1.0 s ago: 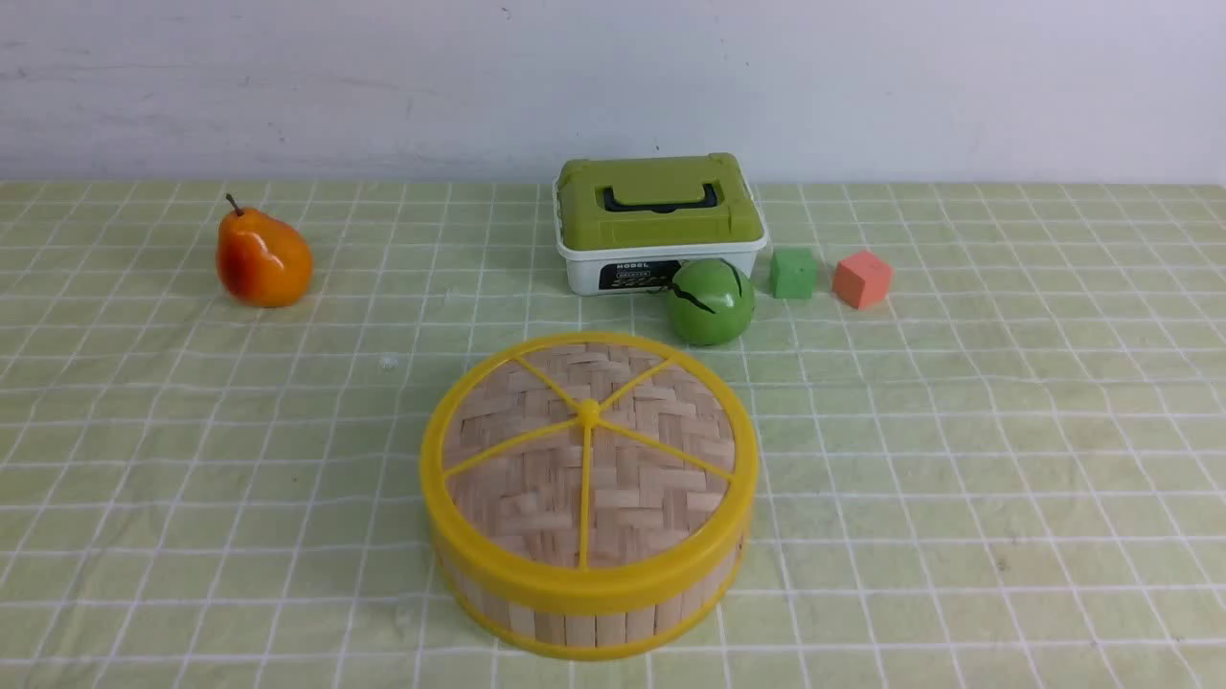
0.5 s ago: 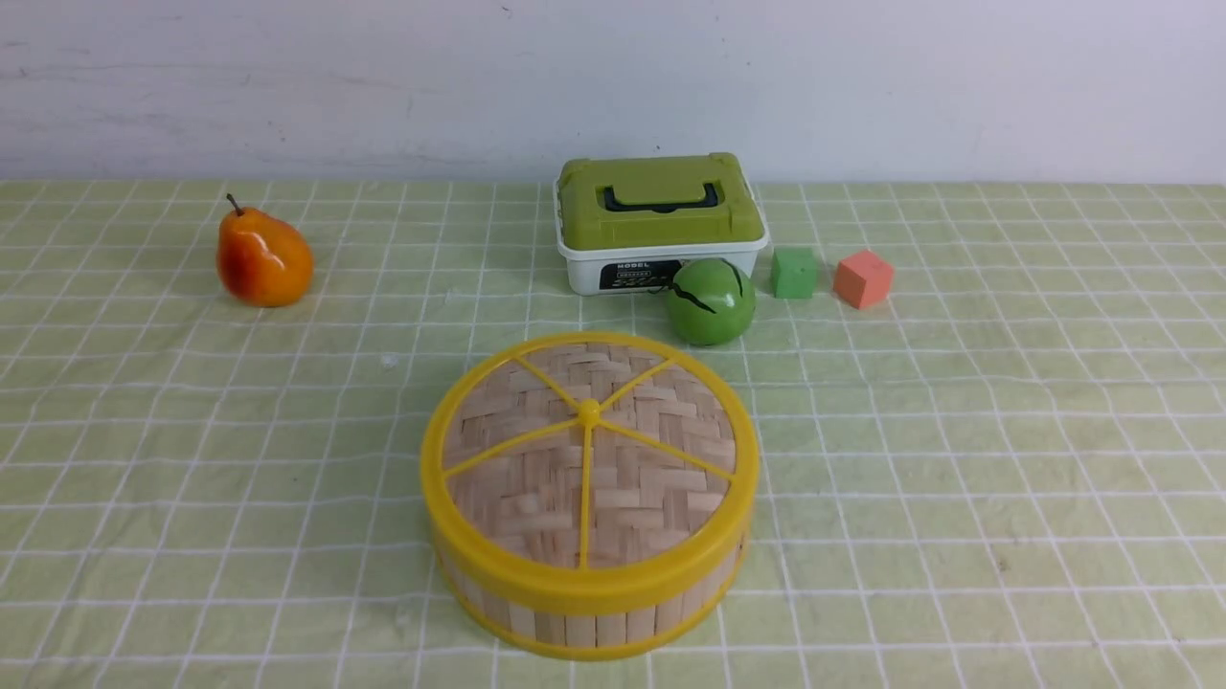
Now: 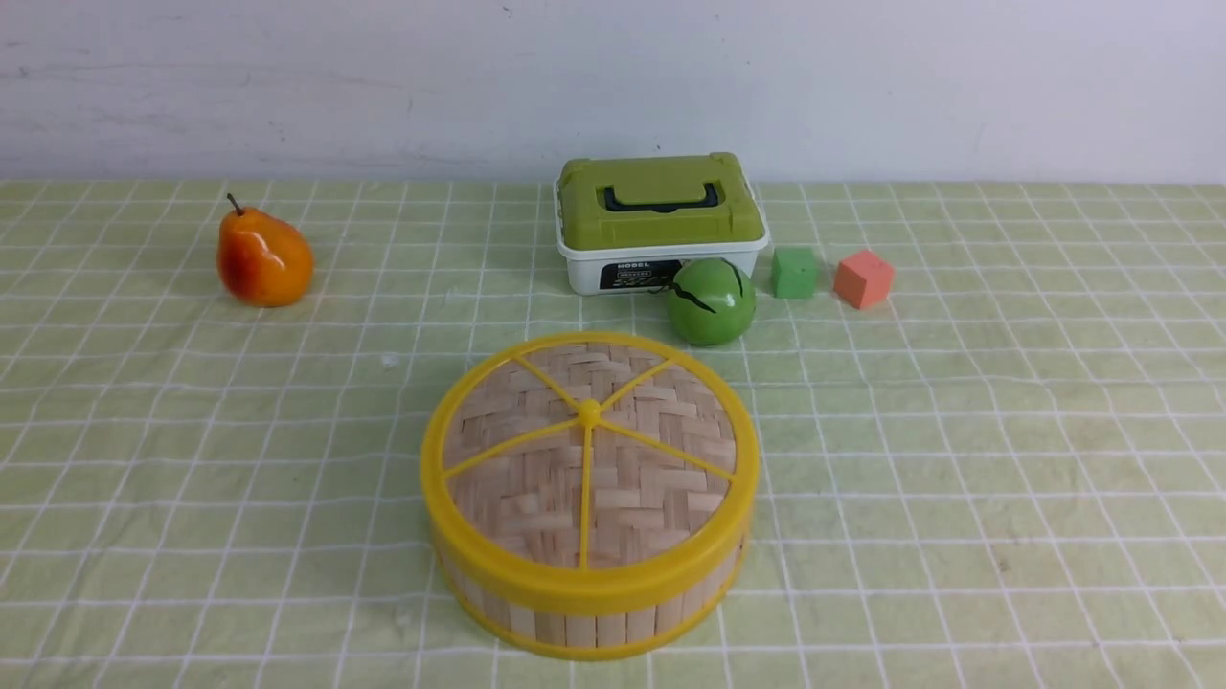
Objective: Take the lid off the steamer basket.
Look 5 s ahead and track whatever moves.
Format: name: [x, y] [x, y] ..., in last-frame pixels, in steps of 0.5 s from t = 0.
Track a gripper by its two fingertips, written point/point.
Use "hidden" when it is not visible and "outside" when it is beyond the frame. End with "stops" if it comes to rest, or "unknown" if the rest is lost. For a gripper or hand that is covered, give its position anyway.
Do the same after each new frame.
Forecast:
yellow-rimmed woven bamboo lid: [590, 463] [590, 463] [590, 463] [590, 463] [590, 463] [590, 463] [590, 463] [590, 463] [590, 463] [620, 391] [801, 331]
robot's right gripper: outside outside outside outside outside outside [871, 290]/[875, 287] [570, 363]/[614, 333] [569, 417]/[605, 391] [576, 381]/[587, 373] [880, 222]/[894, 214]

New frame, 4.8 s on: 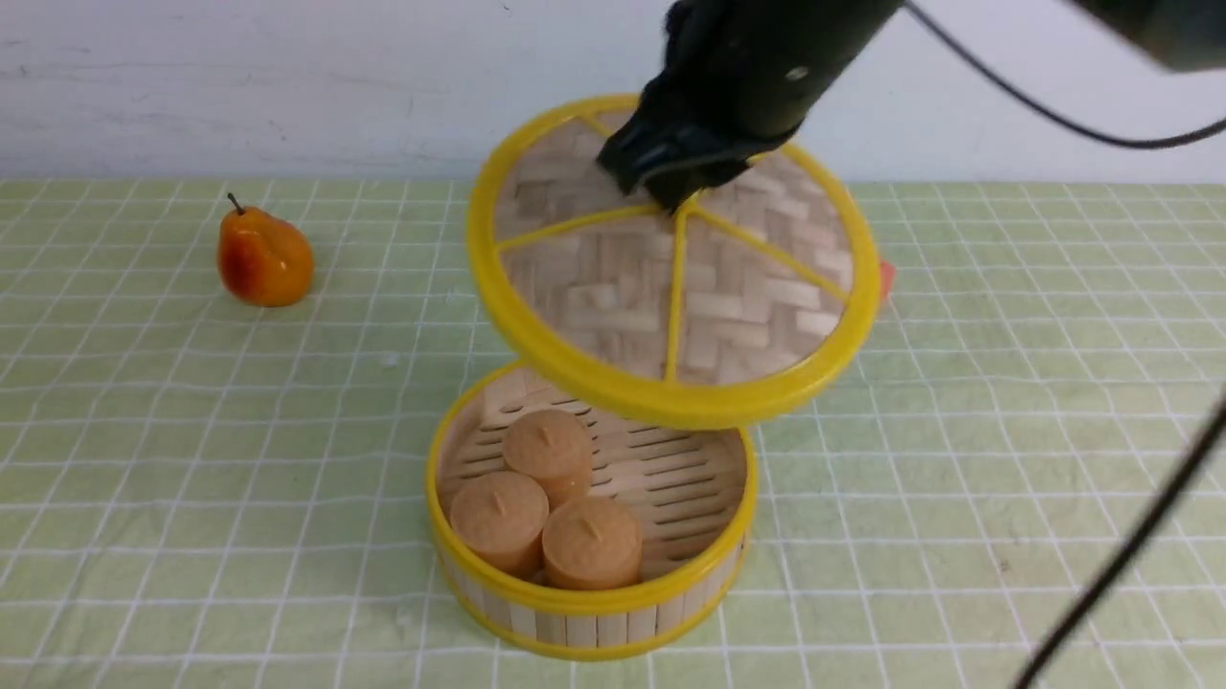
yellow-rimmed woven bamboo lid: [674, 260] [990, 438] [944, 493] [935, 503] stops
robot's right gripper: [666, 184]/[679, 175] [976, 361]/[990, 356] [915, 442]/[951, 434] [1099, 316]/[1141, 307] outside outside outside outside outside stops

